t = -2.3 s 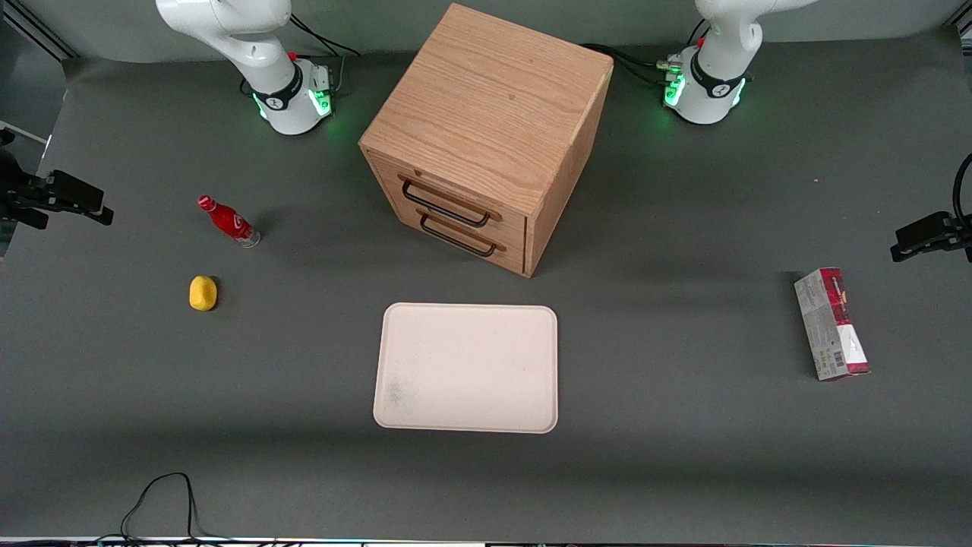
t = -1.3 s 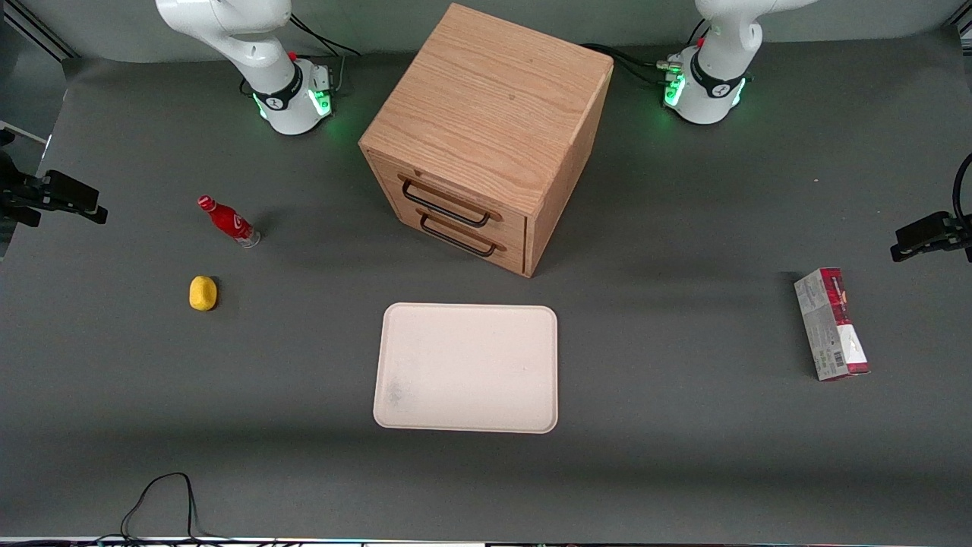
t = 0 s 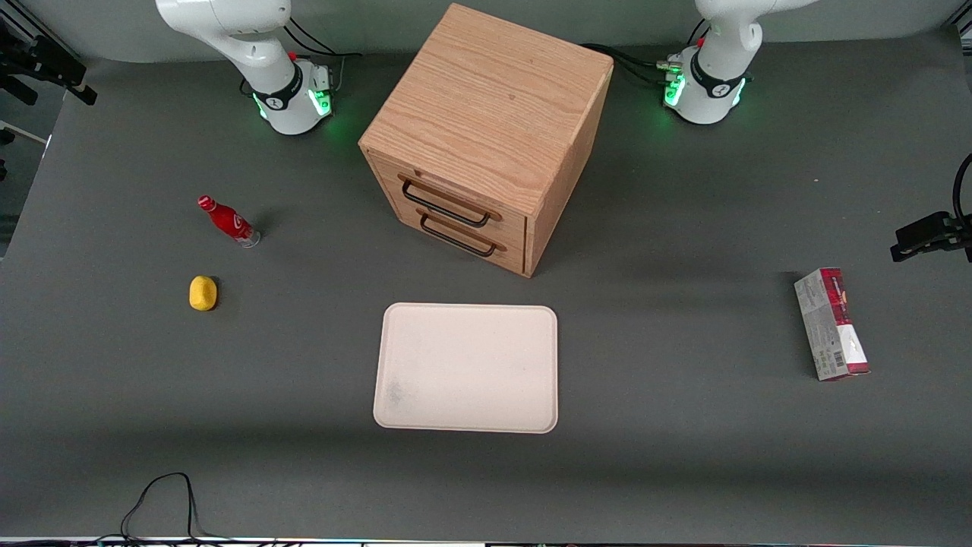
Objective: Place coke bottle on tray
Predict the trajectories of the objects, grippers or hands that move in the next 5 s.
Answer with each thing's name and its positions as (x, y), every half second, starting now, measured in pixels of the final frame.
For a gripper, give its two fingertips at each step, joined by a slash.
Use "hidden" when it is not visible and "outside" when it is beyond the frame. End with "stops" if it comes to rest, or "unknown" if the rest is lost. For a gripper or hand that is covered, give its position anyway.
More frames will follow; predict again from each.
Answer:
red coke bottle: (231, 223) (231, 223) (231, 223) (231, 223) (231, 223) (231, 223) (231, 223) (229, 223) (212, 223) (194, 222) (171, 224)
gripper: (39, 102)/(94, 102) (51, 101)/(105, 97) (93, 141)/(143, 136) (136, 180)/(181, 175) (166, 195)/(207, 192) (176, 209)/(216, 205) (186, 210)/(224, 207) (190, 209)/(227, 205) (207, 210)/(220, 209) (187, 214)/(201, 212) (103, 172)/(121, 170)

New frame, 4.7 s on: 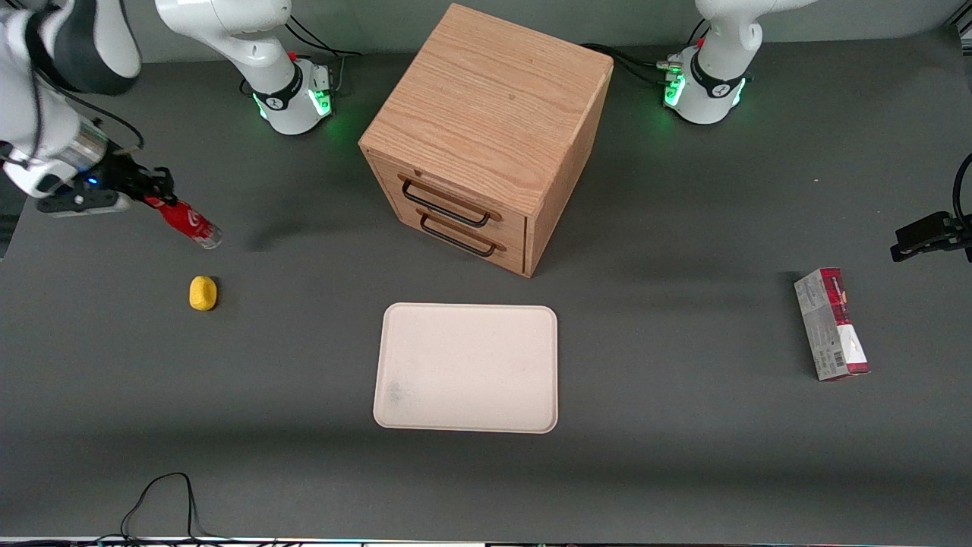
red coke bottle: (187, 222) (159, 225) (130, 228) (161, 246) (257, 281) (348, 316) (370, 349) (389, 379) stops
gripper: (158, 204)/(173, 202) (69, 145)/(89, 143) (40, 150)/(62, 147) (144, 262)/(166, 254) (265, 297)/(285, 288) (320, 300)/(339, 291) (351, 350)/(367, 343) (372, 373)/(387, 366) (373, 377)/(391, 369) (350, 378)/(396, 358) (284, 309)/(341, 287)

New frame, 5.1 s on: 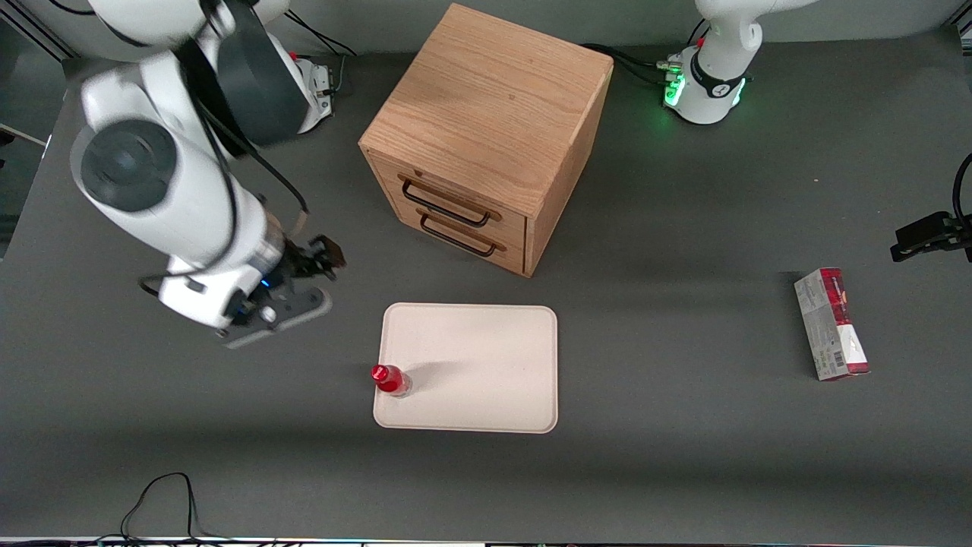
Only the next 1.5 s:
gripper: (271, 297)/(329, 275) (173, 224)/(239, 207) (76, 182)/(137, 179) (49, 199)/(107, 199)

